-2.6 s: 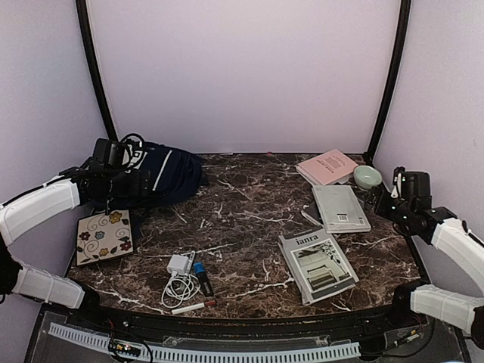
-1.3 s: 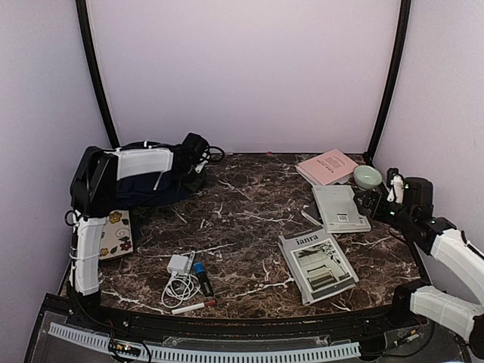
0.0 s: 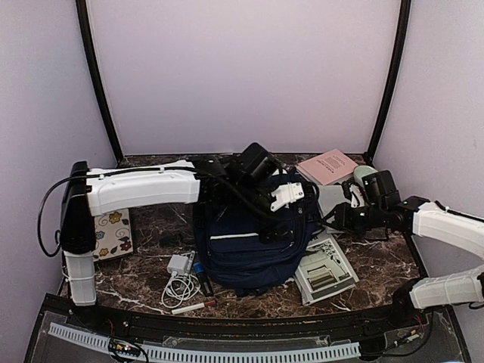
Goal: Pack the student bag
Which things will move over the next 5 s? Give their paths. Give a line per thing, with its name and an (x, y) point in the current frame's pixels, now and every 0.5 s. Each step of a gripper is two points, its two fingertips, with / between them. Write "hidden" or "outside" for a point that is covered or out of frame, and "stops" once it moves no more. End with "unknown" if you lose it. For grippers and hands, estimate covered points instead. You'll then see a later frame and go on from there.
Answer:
navy blue backpack: (255, 231) (255, 231) (250, 230) (261, 204) (267, 190) (259, 204) (260, 208) (264, 215) (228, 196) (205, 165) (209, 172)
grey ianra magazine: (318, 265) (318, 265) (318, 265) (320, 265) (323, 265) (326, 266) (329, 267) (336, 268) (333, 267) (327, 265) (327, 265)
left gripper: (290, 237)/(272, 241) (276, 205)/(266, 213) (273, 200)/(263, 209) (239, 133)/(242, 165) (220, 104)/(228, 140) (228, 135)/(228, 154) (220, 118)/(222, 145) (226, 148)/(226, 154) (194, 134)/(192, 138) (171, 121)/(170, 126) (181, 141)/(179, 146)
right gripper: (321, 219)/(324, 225) (309, 196)/(310, 203) (301, 196)/(302, 203) (289, 159)/(291, 165) (273, 139)/(275, 145) (260, 160)/(263, 165) (264, 161)/(266, 168) (267, 149)/(266, 164) (278, 94)/(279, 98) (247, 135)/(248, 141) (229, 146)/(230, 151)

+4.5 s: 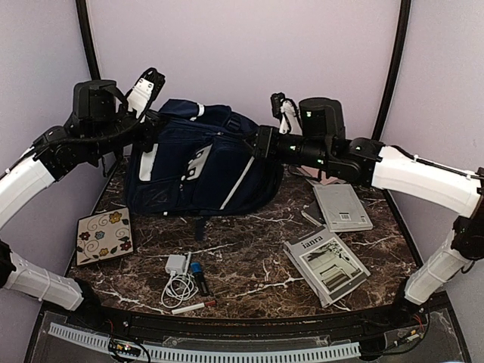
navy blue backpack: (203, 162) (209, 173) (216, 176) (220, 178) (222, 178) (224, 178) (224, 178) (224, 179) (218, 181) (222, 177) (225, 179)
left gripper: (169, 119)/(168, 125) (182, 143)/(181, 148) (189, 151)/(188, 155) (192, 153)/(191, 158) (193, 154)/(192, 158) (194, 155)/(193, 159) (194, 154)/(192, 158) (191, 151)/(190, 156) (181, 140)/(180, 145) (190, 115)/(187, 121) (185, 98)/(180, 111)
right gripper: (244, 138)/(246, 144) (227, 147)/(229, 152) (238, 155)/(240, 161) (234, 163)/(236, 168) (238, 166)/(239, 172) (248, 166)/(249, 171) (248, 165)/(250, 170) (257, 166)/(258, 171) (280, 184)/(282, 189) (273, 183)/(275, 187) (266, 177)/(267, 182)

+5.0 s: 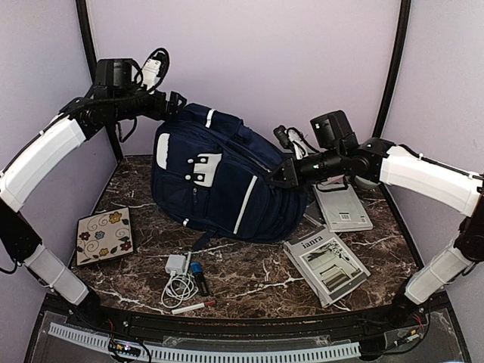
left gripper: (186, 99)/(180, 113) (203, 123)/(200, 131) (242, 186)/(237, 200) (249, 189)/(244, 202) (252, 179)/(247, 195) (252, 171)/(248, 190) (254, 173)/(248, 191) (258, 177)/(251, 192) (259, 176)/(254, 187) (254, 170)/(251, 178) (230, 144)/(228, 151)
right gripper: (266, 177)/(268, 181) (262, 179)/(264, 184) (261, 181)/(262, 185) (261, 181)/(262, 185) (260, 182)/(262, 186) (259, 183)/(260, 188) (260, 184)/(261, 188) (261, 184)/(263, 188) (272, 191)/(273, 195) (283, 199)/(285, 204) (284, 199)/(286, 203)

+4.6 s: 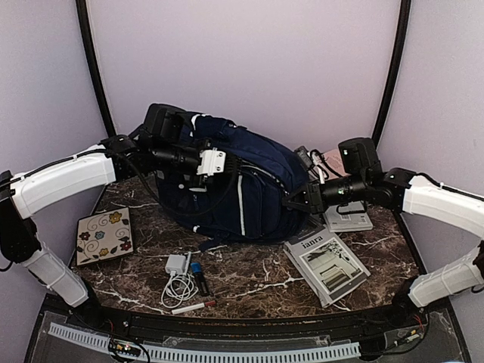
navy blue backpack: (231, 181) (226, 173) (226, 172) (233, 162) (229, 161) (225, 162) (227, 162) (228, 162) (231, 162) (242, 162) (239, 165)
left gripper: (241, 163)/(238, 171) (226, 136)/(224, 142) (215, 123)/(213, 128) (206, 129)/(203, 134) (200, 131)/(199, 158) (218, 120)/(221, 147) (229, 115)/(233, 136) (232, 122)/(233, 136) (234, 125)/(236, 136) (235, 119)/(240, 140) (226, 120)/(230, 143)
right gripper: (283, 200)/(284, 204) (285, 198)/(287, 203) (285, 179)/(287, 184) (286, 141)/(287, 145) (275, 134)/(276, 138) (268, 137)/(269, 142) (267, 138)/(268, 142) (268, 141)/(270, 145) (276, 149)/(277, 154) (290, 159)/(292, 164) (290, 156)/(292, 161)

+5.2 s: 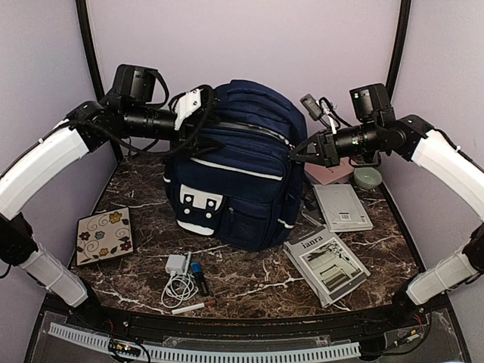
navy blue backpack: (235, 166) (234, 166) (232, 168) (232, 168) (236, 168) (245, 169) (245, 169) (239, 164) (239, 167) (244, 165) (266, 154)
left gripper: (221, 119)/(225, 144) (216, 121)/(220, 146) (227, 140)/(229, 158) (232, 142)/(231, 154) (231, 141)/(230, 150) (229, 135)/(227, 142) (221, 137)/(220, 144) (213, 135)/(212, 143) (212, 137)/(211, 145) (200, 130)/(202, 142) (172, 101)/(186, 131)
right gripper: (289, 154)/(290, 159) (277, 158)/(279, 162) (268, 163)/(269, 167) (267, 165)/(268, 169) (274, 174)/(275, 178) (282, 204)/(283, 209) (281, 213)/(282, 217) (300, 135)/(301, 139) (256, 101)/(258, 106) (265, 120)/(266, 125) (287, 115)/(288, 120)

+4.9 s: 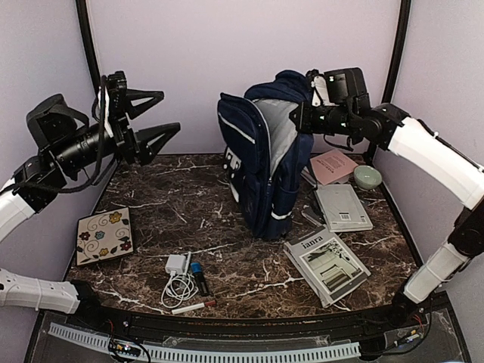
navy blue backpack: (267, 155) (261, 149) (245, 152) (249, 155) (235, 189) (228, 203) (224, 207) stops
pale grey book with barcode: (343, 207) (343, 207) (343, 207) (343, 207) (343, 207) (343, 207) (341, 207) (340, 205) (338, 195) (330, 172) (254, 195)
left gripper: (164, 95)/(180, 127) (239, 152)/(238, 169) (230, 142)/(228, 154) (223, 124)/(220, 132) (217, 168)/(213, 175) (203, 183)/(200, 191) (204, 187)/(200, 195) stops
right gripper: (289, 113)/(290, 119) (271, 129)/(271, 136) (255, 139)/(255, 146) (285, 138)/(287, 145) (313, 162)/(320, 180) (358, 212)/(368, 230) (356, 215)/(364, 233) (350, 212)/(356, 227) (349, 200)/(353, 210) (343, 175)/(349, 185) (273, 191)/(280, 199)

